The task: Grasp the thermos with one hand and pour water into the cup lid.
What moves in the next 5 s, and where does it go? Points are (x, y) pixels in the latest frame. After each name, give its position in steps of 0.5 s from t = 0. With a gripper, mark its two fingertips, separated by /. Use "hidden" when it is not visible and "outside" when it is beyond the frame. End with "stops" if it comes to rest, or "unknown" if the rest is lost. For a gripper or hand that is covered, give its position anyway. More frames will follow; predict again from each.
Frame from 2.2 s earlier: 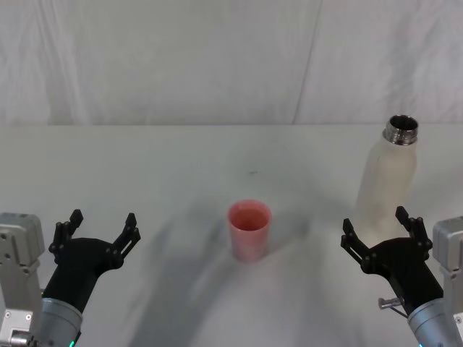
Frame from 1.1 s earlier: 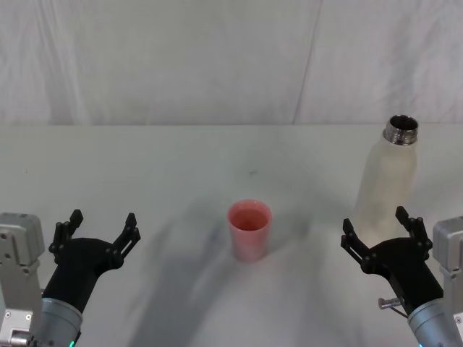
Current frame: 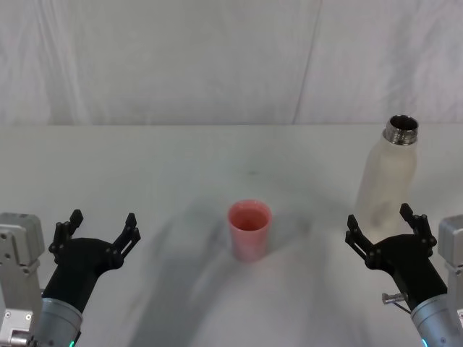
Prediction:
cream thermos bottle with steel neck: (386, 181) (386, 181) (386, 181) (385, 180) (385, 179) (386, 179) (386, 179) (386, 179) (387, 174) (388, 165) (394, 151)
robot's right gripper: (351, 217)/(401, 208) (359, 211)/(408, 205) (362, 206)/(410, 202) (360, 201)/(406, 197) (358, 193)/(404, 189) (361, 188)/(406, 184) (360, 183)/(405, 179) (359, 182)/(403, 177) (360, 182)/(402, 177) (359, 180)/(402, 175) (367, 157)/(412, 148)

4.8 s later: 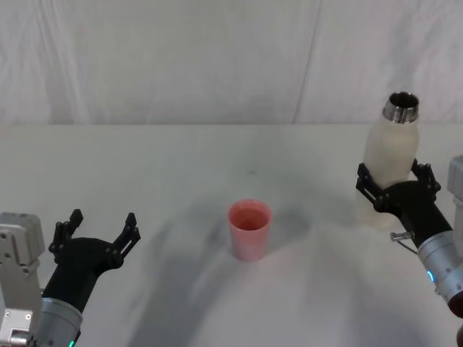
cream thermos bottle with steel neck: (389, 160) (395, 139) (380, 131) (359, 144) (336, 164) (326, 179) (323, 187) (325, 188) (326, 189) (326, 187) (325, 184)
robot's right gripper: (362, 166)/(405, 159) (371, 147)/(418, 133) (351, 144)/(396, 117) (333, 154)/(372, 121) (312, 180)/(341, 142) (307, 201)/(328, 162) (315, 203)/(332, 164) (314, 205)/(330, 166) (314, 206)/(328, 168) (312, 206)/(324, 168) (312, 202)/(323, 164)

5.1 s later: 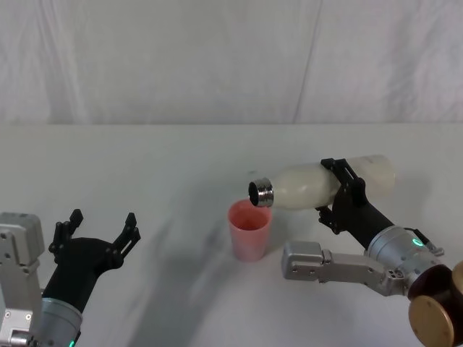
cream thermos bottle with steel neck: (325, 184) (327, 180) (326, 179) (325, 179) (325, 178) (326, 175) (327, 174) (327, 171) stops
robot's right gripper: (313, 201)/(324, 163) (315, 198)/(324, 160) (315, 197)/(323, 159) (314, 196)/(321, 158) (314, 196)/(321, 158) (316, 194)/(322, 156) (317, 192)/(322, 154) (318, 190)/(323, 152) stops

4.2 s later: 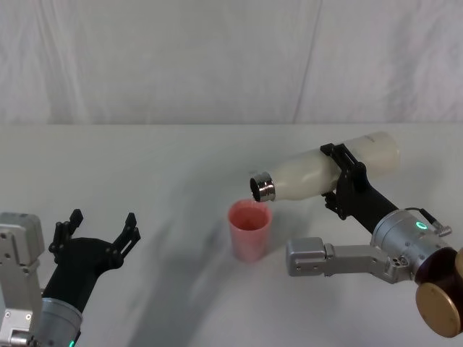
cream thermos bottle with steel neck: (328, 168) (328, 168) (328, 168) (328, 168) (327, 167) (327, 163) (332, 153) (342, 144) (352, 137) (364, 132) (381, 139)
robot's right gripper: (318, 187)/(323, 149) (318, 187)/(323, 149) (318, 186)/(322, 149) (318, 186)/(323, 149) (318, 186)/(322, 149) (316, 182)/(325, 144) (316, 170)/(336, 131) (318, 159)/(352, 124) (325, 151)/(365, 121) (338, 144)/(382, 122) (354, 148)/(399, 134)

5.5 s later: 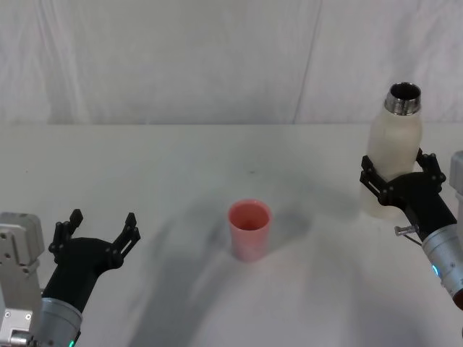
cream thermos bottle with steel neck: (393, 150) (393, 162) (393, 172) (391, 178) stops
robot's right gripper: (366, 157)/(411, 148) (368, 168)/(412, 159) (366, 177)/(409, 170) (366, 182)/(409, 175) (366, 183)/(408, 177) (366, 181)/(409, 175) (367, 180)/(409, 174) (366, 181)/(410, 174) (366, 181)/(410, 175) (369, 180)/(414, 174) (372, 181)/(418, 174)

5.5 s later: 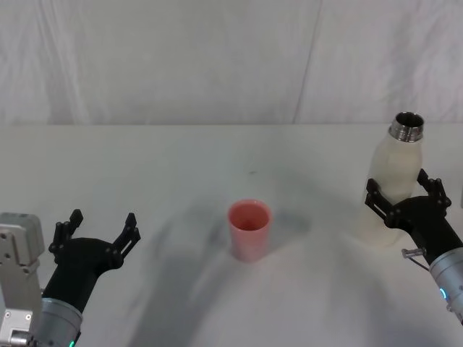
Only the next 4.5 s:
robot's right gripper: (370, 181)/(416, 173) (370, 181)/(416, 173) (375, 184)/(421, 176) (378, 189)/(425, 180) (380, 200)/(427, 192) (370, 218)/(415, 207) (348, 236)/(392, 223) (334, 247)/(376, 232) (328, 254)/(369, 238) (326, 254)/(367, 238)

